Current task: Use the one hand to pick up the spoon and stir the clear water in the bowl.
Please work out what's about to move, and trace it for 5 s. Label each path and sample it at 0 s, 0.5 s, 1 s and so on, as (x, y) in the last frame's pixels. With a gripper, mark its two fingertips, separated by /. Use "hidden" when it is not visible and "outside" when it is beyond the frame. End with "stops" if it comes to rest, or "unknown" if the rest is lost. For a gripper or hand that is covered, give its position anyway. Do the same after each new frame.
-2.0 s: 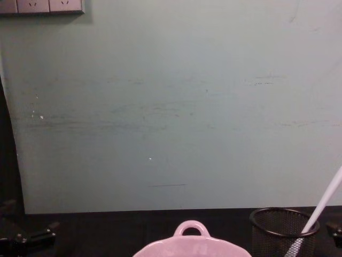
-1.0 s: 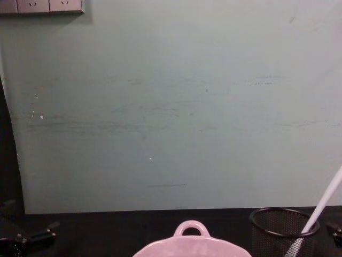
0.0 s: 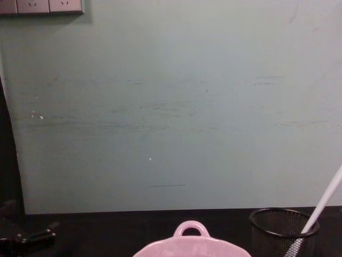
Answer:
white silicone spatula: (311, 223) (311, 223) (311, 223) (311, 223) (311, 223) (311, 223) (311, 223) (311, 223) (310, 222) (310, 219) (312, 207)
robot's right gripper: outside (323, 201)/outside (308, 185)/outside (315, 180)/outside (311, 182)/outside (305, 172)/outside (297, 170)/outside (299, 171)/(341, 186) (309, 175)/(331, 182) (318, 178)/(325, 180) (320, 165)/(326, 167)

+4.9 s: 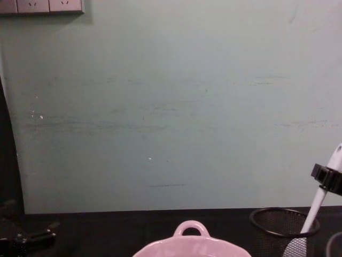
white silicone spatula: (313, 213) (309, 183) (305, 153) (262, 118) (233, 165) (226, 208) (192, 225) (197, 218) (207, 211) (187, 217) (178, 222)
robot's right gripper: (318, 169)/(324, 171) (323, 134)/(329, 135) (297, 102)/(303, 101) (251, 65)/(257, 64) (216, 106)/(221, 105) (217, 159)/(222, 157) (184, 181)/(190, 179) (172, 166)/(177, 164) (201, 168)/(207, 165) (176, 179)/(182, 176) (168, 163)/(174, 161)

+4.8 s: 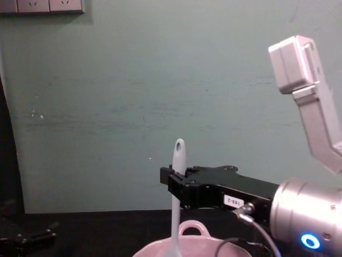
white silicone spatula: (175, 221) (182, 225) (188, 229) (180, 229) (176, 217) (207, 213) (207, 220) (187, 225) (200, 223) (231, 217) (242, 213)
robot's right gripper: (165, 173)/(171, 171) (185, 156)/(191, 154) (202, 173)/(208, 170) (159, 186)/(165, 184) (164, 169)/(170, 168) (204, 164)/(210, 162) (186, 183)/(192, 180) (157, 187)/(163, 185) (187, 177)/(193, 175) (216, 169)/(222, 168) (230, 166)/(237, 164)

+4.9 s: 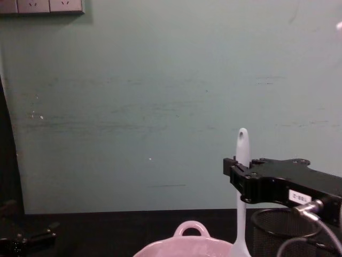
white silicone spatula: (241, 214) (245, 209) (237, 204) (188, 207) (178, 220) (174, 221) (170, 222) (166, 223) (198, 216) (192, 236) (170, 234)
robot's right gripper: (227, 164)/(234, 162) (245, 179)/(251, 177) (235, 153)/(241, 151) (183, 162)/(189, 160) (173, 174)/(179, 172) (203, 170)/(209, 167) (186, 189)/(193, 186) (157, 179)/(164, 176) (192, 170)/(198, 167) (188, 191)/(194, 188) (153, 190)/(160, 187)

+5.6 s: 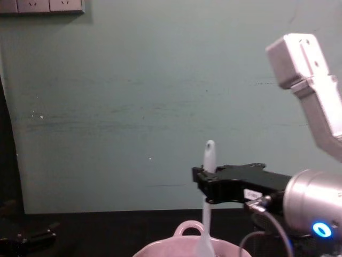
white silicone spatula: (206, 214) (215, 231) (169, 232) (190, 214) (207, 219) (187, 232) (173, 227) (205, 215) (202, 226) (170, 232) (160, 218)
robot's right gripper: (197, 172)/(203, 170) (205, 185)/(211, 182) (158, 189)/(165, 187) (180, 170)/(187, 167) (204, 177)/(210, 175) (167, 195)/(173, 193) (154, 184)/(161, 182) (193, 173)/(199, 171) (195, 183)/(201, 181) (147, 194)/(154, 192) (145, 173)/(152, 171)

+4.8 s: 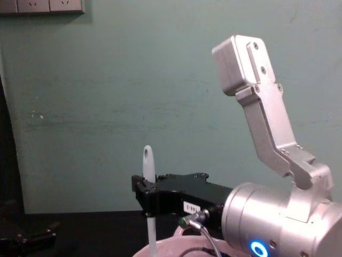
white silicone spatula: (151, 226) (181, 211) (207, 203) (226, 179) (267, 140) (306, 134) (303, 167) (298, 198) (300, 214) (304, 220) (306, 222)
robot's right gripper: (137, 183)/(144, 181) (166, 167)/(172, 165) (199, 161)/(205, 160) (208, 138)/(214, 137) (269, 81)/(275, 82) (315, 80)/(322, 82) (310, 117)/(316, 119) (307, 148)/(313, 150) (309, 166)/(315, 168) (315, 172)/(320, 176) (318, 178)/(324, 181)

